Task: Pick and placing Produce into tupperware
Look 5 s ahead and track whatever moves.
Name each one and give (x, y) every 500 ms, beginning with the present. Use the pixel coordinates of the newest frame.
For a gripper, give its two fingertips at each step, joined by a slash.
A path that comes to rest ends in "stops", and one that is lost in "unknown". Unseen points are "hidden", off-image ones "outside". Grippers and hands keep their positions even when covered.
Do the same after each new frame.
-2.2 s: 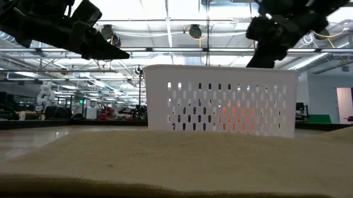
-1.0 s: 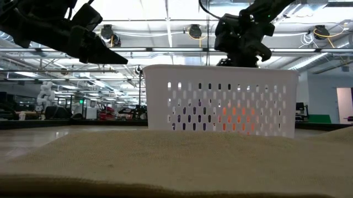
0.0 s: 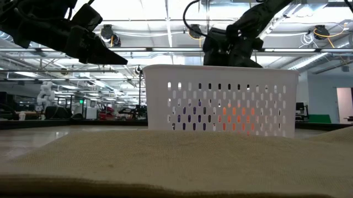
robot's right gripper: (225, 105)/(213, 109) (228, 113)/(212, 117) (223, 118)/(208, 121) (226, 129)/(207, 130) (224, 131)/(208, 132) (224, 115)/(211, 117) (227, 80)/(216, 84) (235, 71)/(227, 76) (233, 71)/(226, 74) (235, 75)/(229, 78) (231, 80)/(224, 83)

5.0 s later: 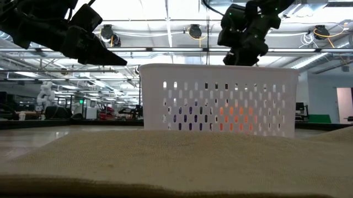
tan potato: hidden hidden hidden hidden hidden hidden hidden hidden hidden (235, 57) (219, 37)
robot's right gripper: (231, 80)/(224, 83) (234, 98)/(231, 102) (241, 108)/(238, 112) (244, 121)/(240, 125) (248, 126)/(242, 129) (247, 128)/(242, 129) (247, 128)/(243, 129) (244, 113)/(241, 115) (246, 75)/(242, 81) (237, 59)/(232, 67) (224, 39)/(217, 50)

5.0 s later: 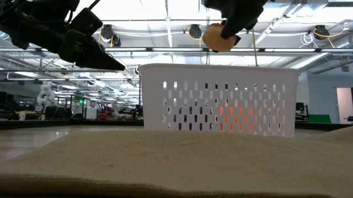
tan potato: (219, 37) (211, 70) (206, 80) (202, 90) (202, 97) (202, 100) (207, 109) (214, 122) stops
orange produce: (237, 120) (237, 120) (237, 120) (237, 120) (243, 120) (247, 120) (249, 120) (251, 120) stops
purple eggplant: (191, 119) (191, 119) (191, 119) (191, 119) (185, 119) (180, 118) stops
robot's right gripper: (224, 39)/(217, 50) (217, 74)/(209, 82) (216, 91)/(205, 97) (213, 102)/(203, 104) (214, 110)/(202, 111) (214, 109)/(201, 110) (215, 108)/(201, 110) (213, 104)/(200, 107) (201, 64)/(197, 65) (214, 88)/(214, 88) (229, 101)/(229, 101)

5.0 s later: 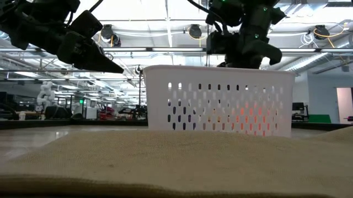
purple eggplant: (180, 118) (177, 117) (174, 117) stops
robot's left gripper: (124, 70)/(124, 70) (124, 70)/(124, 70) (124, 70)/(124, 70) (125, 69)/(124, 69) (127, 43)/(127, 43) (122, 1)/(122, 1) outside (93, 13)/(93, 13) (91, 21)/(91, 21) (91, 40)/(91, 40) (91, 43)/(91, 43)
robot's right gripper: (229, 101)/(229, 101) (234, 101)/(234, 101) (237, 102)/(237, 102) (234, 99)/(234, 99) (222, 46)/(222, 46) (237, 23)/(237, 23) (263, 30)/(263, 30) (269, 40)/(269, 40) (273, 38)/(273, 38) (276, 42)/(276, 42) (273, 47)/(273, 47)

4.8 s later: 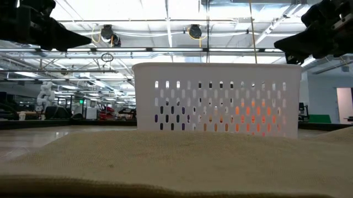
robot's left gripper: (91, 41)/(91, 41) (91, 45)/(91, 45) (93, 55)/(92, 55) (89, 57)/(89, 57) (85, 57)/(85, 57) (83, 57)/(83, 57) (88, 64)/(88, 64) (85, 63)/(85, 63) (78, 65)/(78, 65) (82, 65)/(82, 65) (83, 69)/(83, 69)
robot's right gripper: (275, 46)/(275, 46) (271, 49)/(271, 49) (272, 49)/(272, 49) (272, 54)/(272, 54) (274, 57)/(274, 57) (271, 62)/(271, 62) (266, 66)/(266, 66) (268, 67)/(268, 67) (268, 72)/(268, 72) (272, 70)/(272, 70) (272, 63)/(272, 63)

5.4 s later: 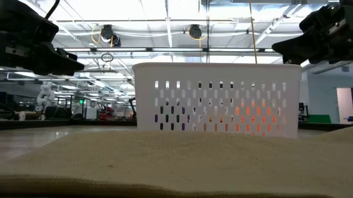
robot's left gripper: (83, 67)/(83, 67) (86, 57)/(86, 57) (90, 60)/(90, 60) stops
robot's right gripper: (273, 57)/(273, 57) (276, 62)/(276, 62) (276, 61)/(276, 61) (272, 66)/(272, 66) (273, 64)/(273, 64) stops

